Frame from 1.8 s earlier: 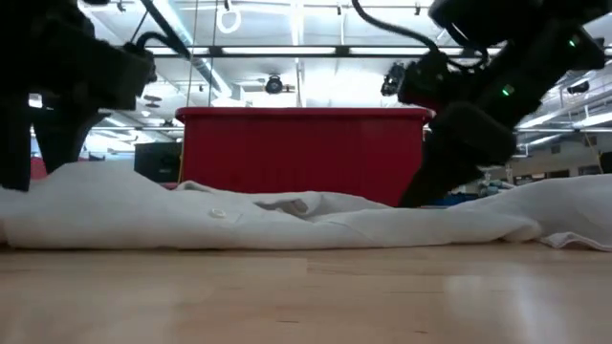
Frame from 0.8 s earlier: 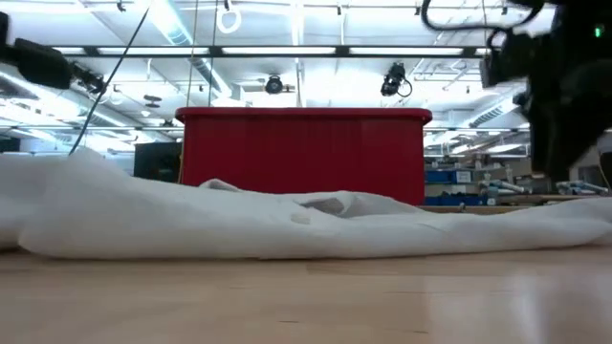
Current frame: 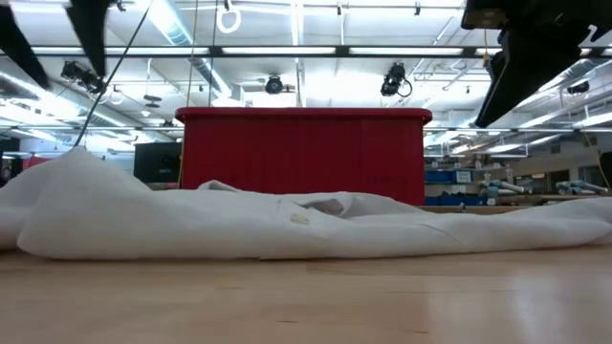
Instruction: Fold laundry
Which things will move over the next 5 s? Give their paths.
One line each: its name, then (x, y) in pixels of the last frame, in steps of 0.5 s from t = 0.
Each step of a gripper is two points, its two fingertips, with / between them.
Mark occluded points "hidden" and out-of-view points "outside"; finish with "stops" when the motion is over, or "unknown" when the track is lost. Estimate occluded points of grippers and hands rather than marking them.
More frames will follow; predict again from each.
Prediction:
white button-up shirt: (277, 216) (277, 216) (277, 216) (273, 210) (252, 181) (226, 159) (210, 162) (210, 158) (199, 172) (188, 187) (195, 204)
robot's left gripper: (105, 79)/(53, 91) (191, 172)/(166, 184) (204, 189)/(184, 197) (206, 202)/(203, 203) (186, 23)/(185, 22) outside outside outside outside outside outside
robot's right gripper: (486, 122)/(479, 127) (457, 117)/(451, 123) (449, 122)/(442, 127) (447, 134)/(440, 136) (439, 115)/(428, 110) (362, 27)/(362, 38) (350, 192)/(355, 181) (365, 228)/(376, 219) (388, 225)/(399, 216) (383, 173)/(394, 170) (380, 188)/(386, 190)

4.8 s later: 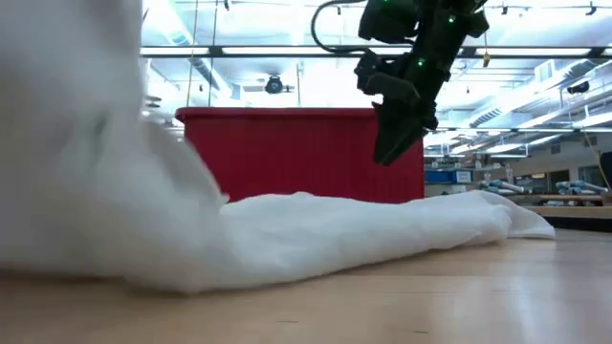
white button-up shirt: (182, 196) (214, 215) (247, 235) (263, 245) (275, 252) (268, 250) (272, 248) (282, 245) (289, 240) (296, 234) (289, 229)
robot's left gripper: outside (176, 87)/(123, 87) (236, 195)/(223, 202) (248, 203)/(239, 206) (279, 209)/(272, 212) (222, 219)/(217, 225) (211, 159)/(207, 159) (260, 167)/(248, 163) (240, 232)/(230, 235) (235, 229)/(227, 232) (231, 170)/(219, 169)
robot's right gripper: (377, 166)/(385, 168) (413, 214)/(418, 214) (507, 247)/(506, 244) outside (489, 158)/(484, 158) (463, 166)/(454, 170) outside (418, 151)/(418, 155) (393, 239)/(387, 242) outside outside

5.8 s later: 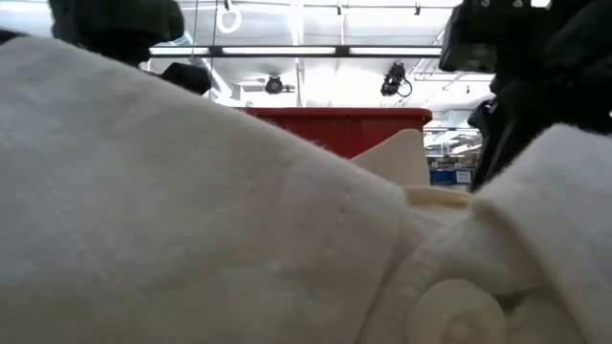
white button-up shirt: (277, 220) (277, 220) (273, 215) (268, 196) (253, 225) (253, 225) (253, 225) (286, 192) (293, 191) (273, 220) (273, 220)
robot's left gripper: (156, 164)/(111, 168) (180, 183)/(143, 193) outside outside outside (26, 16)/outside (219, 177)/(213, 184) (235, 191)/(234, 194) (229, 217)/(228, 225) (219, 180)/(220, 185) (212, 113)/(197, 101)
robot's right gripper: (487, 203)/(475, 202) (476, 202)/(465, 202) (426, 206)/(427, 201) (407, 231)/(414, 226) (408, 209)/(415, 207) (422, 169)/(426, 171) (476, 250)/(479, 246) outside (581, 128)/(570, 145) outside/(607, 162) outside/(596, 164)

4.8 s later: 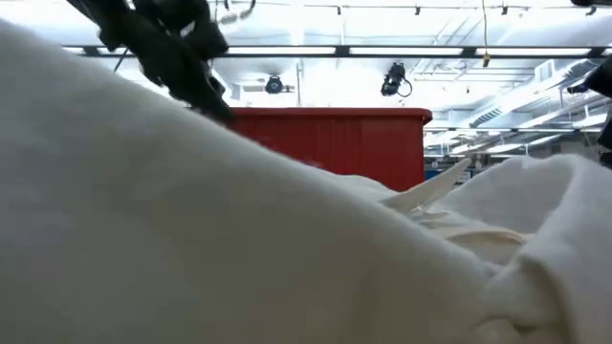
white button-up shirt: (273, 220) (273, 220) (273, 220) (273, 220) (273, 220) (273, 220) (273, 220) (273, 220) (265, 211) (263, 202) (271, 201)
robot's left gripper: (237, 123)/(231, 117) (128, 135)/(98, 122) (44, 181)/outside (73, 212)/(28, 225) (73, 224)/(29, 244) (37, 214)/(15, 223) (81, 120)/(80, 121) (115, 96)/(114, 96) (149, 7)/(148, 7) outside outside
robot's right gripper: outside/(602, 147) (590, 170)/(578, 177) (540, 161)/(535, 168) (531, 156)/(527, 163) (525, 154)/(522, 161) (527, 153)/(523, 160) (550, 164)/(542, 170) (493, 134)/(487, 145) (597, 143)/(593, 150) (512, 101)/(507, 118) (441, 25)/(436, 49)

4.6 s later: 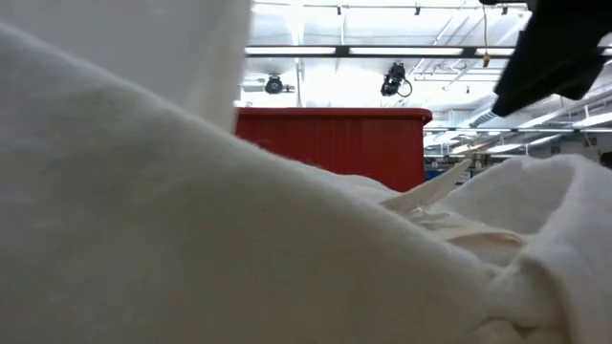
white button-up shirt: (263, 201) (273, 201) (277, 205) (278, 211) (277, 220) (277, 220) (277, 220) (271, 220) stops
robot's left gripper: outside outside outside outside (316, 66)/(285, 64) (190, 204)/(170, 217) (185, 203)/(166, 218) (179, 203)/(161, 217) (170, 216)/(152, 228) (186, 208)/(180, 214) (193, 185)/(193, 185)
robot's right gripper: (500, 96)/(497, 114) (448, 39)/(442, 61) (468, 38)/(456, 69) (508, 79)/(493, 102) (523, 80)/(504, 106) (475, 131)/(470, 140) (405, 135)/(405, 143) (360, 255)/(362, 252) (360, 256)/(363, 256) (364, 262)/(366, 263) (365, 263)/(367, 264)

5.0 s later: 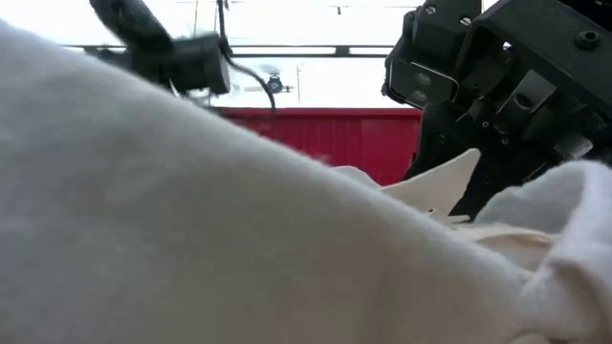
white button-up shirt: (271, 218) (303, 175) (306, 172) (305, 173) (302, 175) (300, 177) stops
robot's left gripper: (193, 185)/(193, 185) (168, 129)/(168, 129) (146, 192)/(130, 200) (163, 204)/(152, 216) (178, 214)/(177, 215) (187, 144)/(187, 144) (192, 112)/(192, 112) (188, 82)/(188, 82) (205, 61)/(205, 61) (198, 76)/(198, 76) (202, 88)/(202, 88)
robot's right gripper: (365, 263)/(367, 264) (391, 271)/(386, 275) (423, 263)/(417, 265) (406, 256)/(403, 259) (404, 254)/(402, 257) (419, 219)/(411, 230) (294, 135)/(303, 140) (251, 162)/(259, 164) (184, 176)/(193, 180) (206, 175)/(216, 176) (257, 177)/(265, 177)

